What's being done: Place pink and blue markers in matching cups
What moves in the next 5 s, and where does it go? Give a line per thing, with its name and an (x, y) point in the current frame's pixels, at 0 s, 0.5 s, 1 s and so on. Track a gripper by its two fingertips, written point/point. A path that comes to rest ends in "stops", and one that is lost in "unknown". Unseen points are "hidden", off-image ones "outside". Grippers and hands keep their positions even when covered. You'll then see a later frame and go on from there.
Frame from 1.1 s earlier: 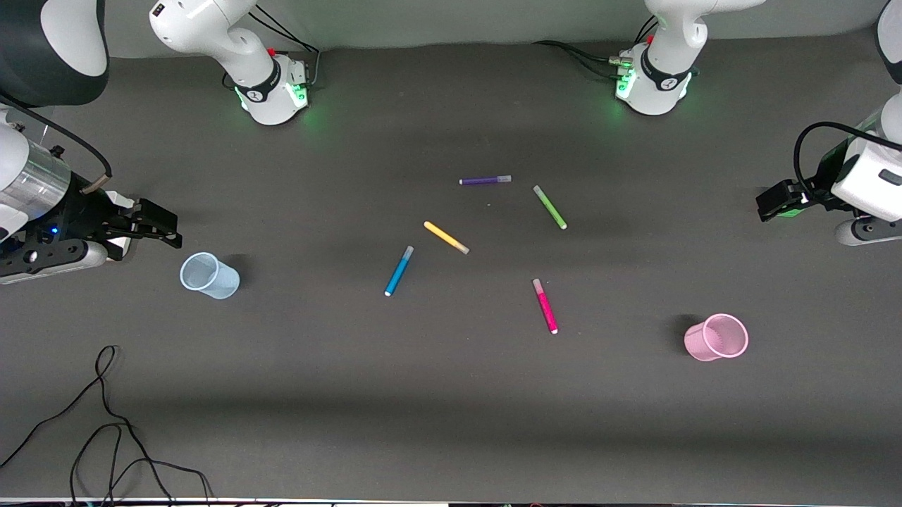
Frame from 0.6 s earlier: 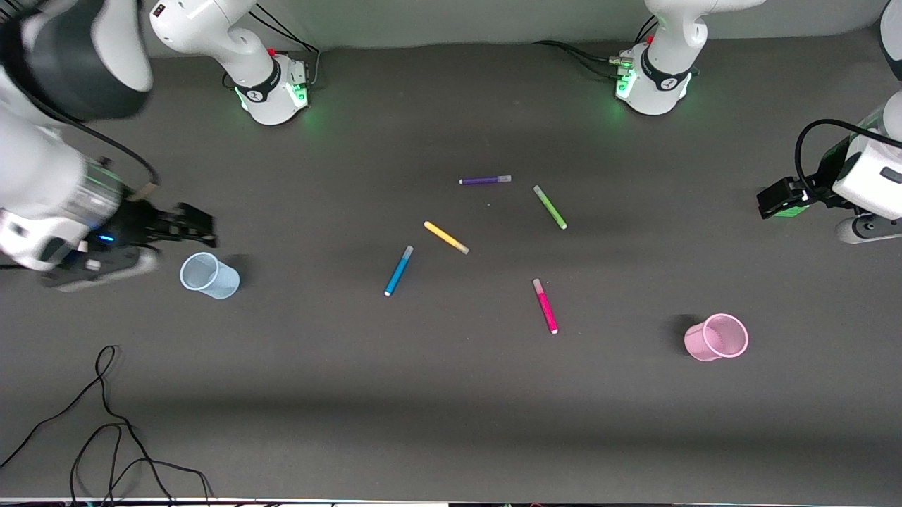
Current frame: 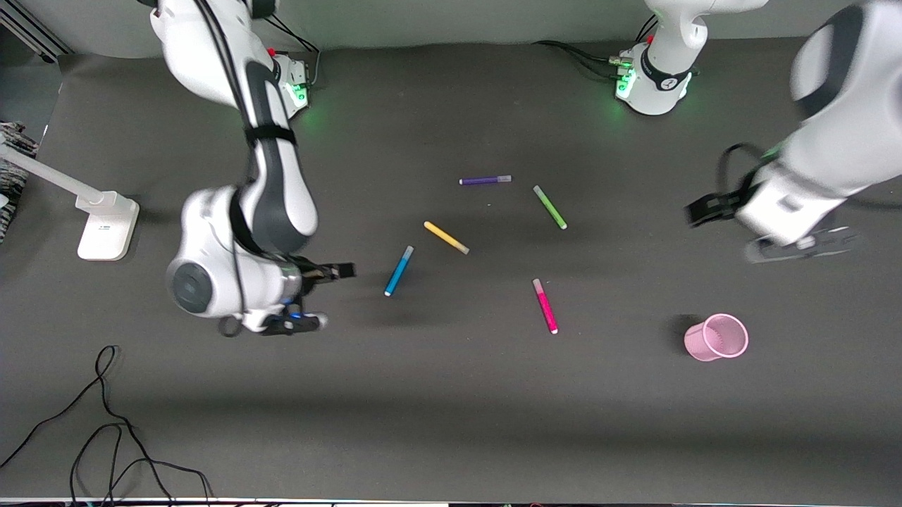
blue marker: (399, 270) (399, 270) (399, 270) (400, 271) (404, 272) (382, 276) (296, 280) (213, 279) (206, 279) (198, 279) (194, 279)
pink marker: (545, 306) hidden hidden hidden hidden hidden hidden hidden hidden hidden (717, 315)
robot's left gripper: (696, 222)/(751, 215) (580, 261)/(625, 251) (532, 293)/(571, 282) (529, 302)/(564, 289) (528, 297)/(554, 287) (531, 291)/(546, 286) (535, 291)/(542, 289) (631, 284)/(638, 280) (729, 287)/(735, 284) (714, 289)/(718, 285) (707, 295)/(712, 292)
robot's right gripper: (311, 275)/(349, 270) (367, 270)/(401, 276) (376, 285)/(403, 296) (383, 286)/(402, 293) (394, 286)/(400, 288) (376, 290)/(383, 292) (285, 301)/(294, 301) (177, 297)/(188, 295) (153, 287)/(163, 284) (186, 287)/(195, 284) (180, 287)/(189, 284)

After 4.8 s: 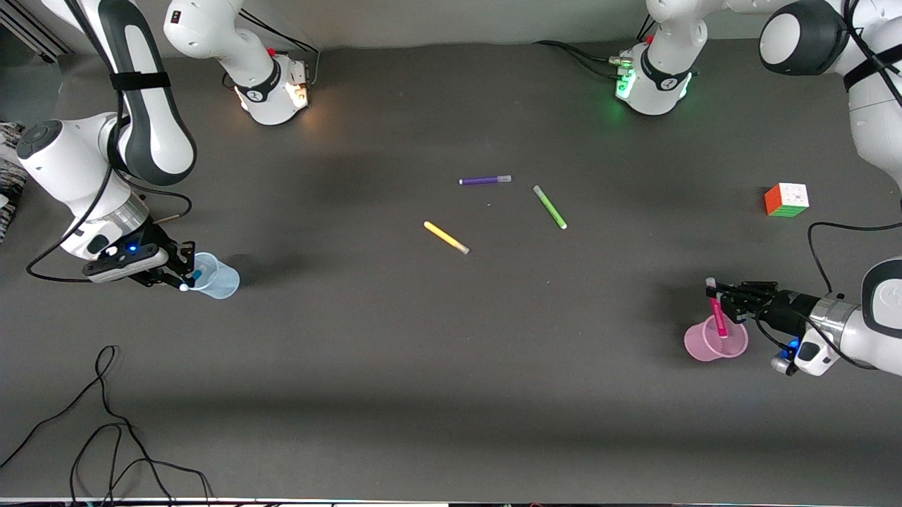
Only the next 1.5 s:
pink marker: (717, 310) (715, 326) (715, 335) (715, 337)
robot's left gripper: (708, 291)/(712, 287) (704, 301)/(718, 294) (715, 305)/(746, 295) (732, 262)/(783, 257)
robot's right gripper: (182, 288)/(191, 285) (178, 284)/(192, 280) (169, 285)/(209, 270) (144, 249)/(192, 237)

